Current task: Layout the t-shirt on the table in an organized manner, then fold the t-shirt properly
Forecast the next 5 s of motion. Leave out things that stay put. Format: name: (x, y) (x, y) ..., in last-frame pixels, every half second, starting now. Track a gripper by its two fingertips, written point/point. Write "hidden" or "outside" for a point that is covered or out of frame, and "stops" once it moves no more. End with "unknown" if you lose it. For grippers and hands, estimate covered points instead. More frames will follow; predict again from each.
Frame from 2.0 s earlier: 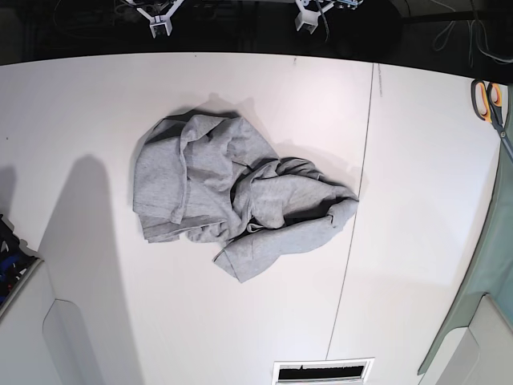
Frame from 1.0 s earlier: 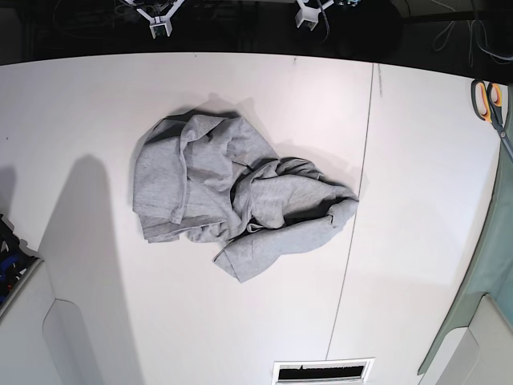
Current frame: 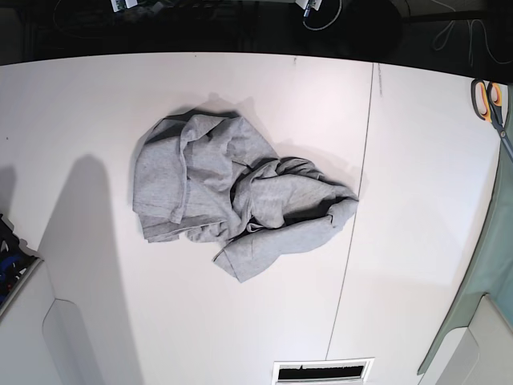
gray t-shirt: (234, 191) (234, 191) (234, 191) (234, 191) (234, 193) (233, 194) (233, 194) (236, 197) (237, 197) (225, 187) (213, 177)
robot's left gripper: outside (323, 27)/(322, 27) (353, 93)/(331, 83) (354, 163)/(331, 153) (339, 214)/(317, 208) (353, 234)/(331, 229) (351, 252)/(327, 244) (319, 228)/(316, 227) (388, 269)/(386, 269) (355, 198)/(353, 198) (356, 197)/(342, 189)
robot's right gripper: outside (161, 6)/(161, 6) (171, 107)/(148, 114) (198, 172)/(171, 171) (198, 172)/(173, 168) (198, 172)/(172, 168) (198, 172)/(172, 169) (191, 171)/(178, 169) (136, 204)/(134, 204) (57, 178)/(56, 177) (72, 171)/(51, 163)

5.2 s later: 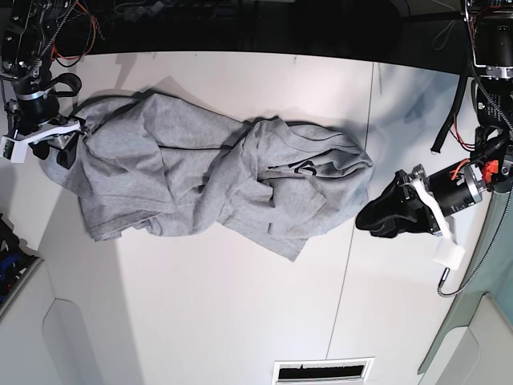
gray t-shirt: (208, 173) (208, 173) (208, 173) (202, 171) (207, 184) (214, 190) (221, 194) (263, 224) stops
robot's left gripper: (369, 229)/(354, 221) (267, 174)/(246, 154) (241, 174)/(216, 154) (253, 200)/(251, 198) (283, 269)/(281, 268) (286, 261)/(284, 260) (299, 264)/(297, 262) (335, 316)/(333, 315) (334, 306)/(332, 304) (334, 304)/(332, 303) (334, 301)/(332, 300)
robot's right gripper: (72, 171)/(51, 163) (78, 167)/(57, 159) (85, 153)/(64, 146) (80, 125)/(60, 117) (68, 126)/(49, 116) (84, 154)/(73, 147) (81, 165)/(81, 165) (34, 143)/(34, 143) (124, 169)/(109, 161) (175, 181)/(160, 173) (156, 185)/(141, 177)

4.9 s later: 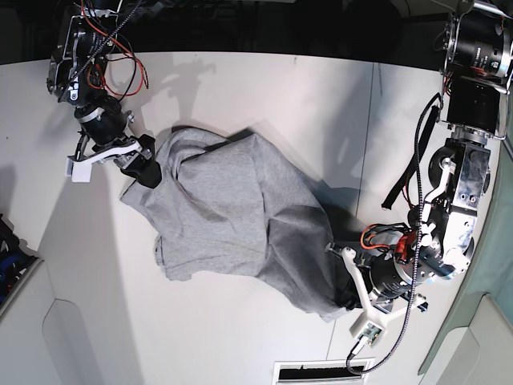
gray t-shirt: (263, 224) (263, 224) (256, 217) (250, 210) (242, 217) (213, 202) (190, 204) (200, 205) (200, 205) (202, 205) (208, 203)
robot's left gripper: (334, 301)/(332, 300) (334, 301)/(332, 300) (367, 317)/(365, 316) (390, 302)/(388, 300) (432, 336)/(430, 335) (352, 264)/(344, 259) (339, 281)/(321, 272) (331, 232)/(315, 220) (339, 192)/(319, 184) (304, 187)/(282, 182) (300, 185)/(298, 184)
robot's right gripper: (158, 188)/(144, 180) (168, 189)/(152, 181) (126, 207)/(125, 206) (44, 176)/(43, 176) (11, 195)/(10, 195) (17, 202)/(17, 202) outside (1, 231)/outside (72, 277)/(52, 273) (142, 227)/(123, 227) (155, 230)/(154, 230)

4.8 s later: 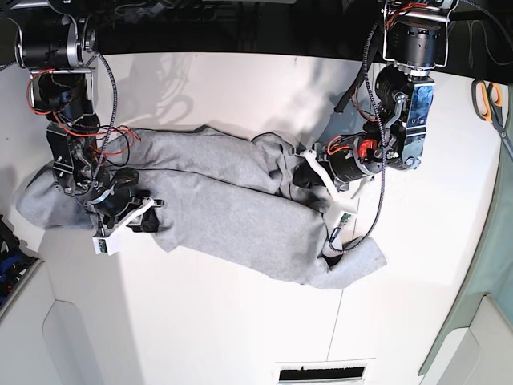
gray t-shirt: (204, 205) (214, 200) (225, 195) (236, 191) (236, 191) (236, 191) (235, 210) (239, 210) (239, 196) (239, 184) (239, 184)
robot's left gripper: (294, 184)/(292, 184) (342, 188)/(340, 187) (386, 160)/(384, 159) (397, 193)/(385, 188) (415, 173)/(392, 167) (406, 175)/(404, 175) (413, 215)/(411, 214) (427, 230)/(425, 228) (427, 239)/(426, 238) (386, 223)/(377, 219) (350, 177)/(340, 166)
robot's right gripper: (159, 227)/(152, 227) (119, 262)/(117, 262) (52, 278)/(28, 271) (49, 216)/(31, 204) (66, 158)/(47, 148) (57, 171)/(57, 171) outside outside (2, 218)/(1, 218) (64, 228)/(58, 226) (60, 194)/(48, 193)

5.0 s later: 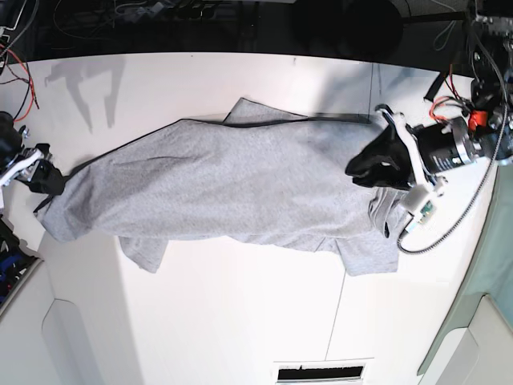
gray t-shirt: (239, 184) (239, 184) (239, 183) (242, 176) (247, 165) (248, 161) (248, 160) (248, 159) (265, 163) (279, 167) (279, 167)
robot's left gripper: (350, 177)/(340, 166) (266, 113)/(248, 87) (243, 117)/(228, 93) (239, 105)/(238, 103) (231, 52)/(230, 50) (244, 63)/(236, 40) (340, 171)/(322, 156) (333, 149)/(332, 149) (372, 212)/(371, 211) (375, 224)/(365, 219) (368, 185)/(359, 179)
robot's right gripper: (60, 194)/(48, 193) (81, 168)/(70, 167) (81, 169)/(70, 167) (79, 173)/(68, 171) (65, 187)/(53, 185) (40, 235)/(23, 229) (51, 262)/(33, 251) (94, 214)/(94, 214) (138, 148)/(137, 148) (100, 221)/(79, 218) (158, 211)/(139, 209)

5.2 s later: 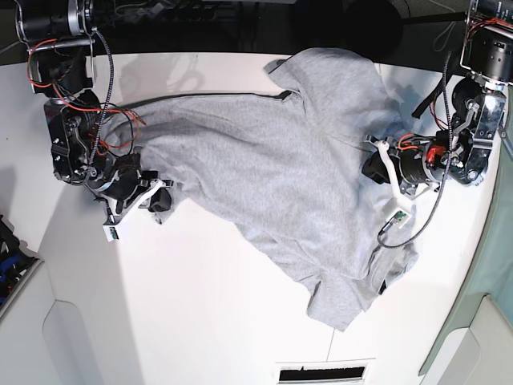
gray t-shirt: (279, 167) (267, 170) (255, 173) (244, 176) (244, 175) (244, 175) (241, 175) (234, 175) (231, 176) (231, 181) (231, 188)
robot's left gripper: (367, 176)/(358, 170) (355, 144)/(354, 144) (356, 141)/(355, 140) (383, 143)/(374, 133) (384, 169)/(373, 159) (379, 155)/(369, 147) (380, 155)/(370, 147) (384, 149)/(373, 141) (385, 149)/(382, 146) (365, 126)/(363, 125) (413, 182)/(411, 182)
robot's right gripper: (168, 207)/(164, 207) (125, 273)/(123, 273) (52, 285)/(43, 284) (76, 221)/(50, 216) (62, 161)/(42, 153) (98, 142)/(80, 133) (94, 144)/(93, 143) (31, 153)/(11, 147) (21, 202)/(11, 197) (99, 230)/(98, 230) (83, 185)/(83, 185)

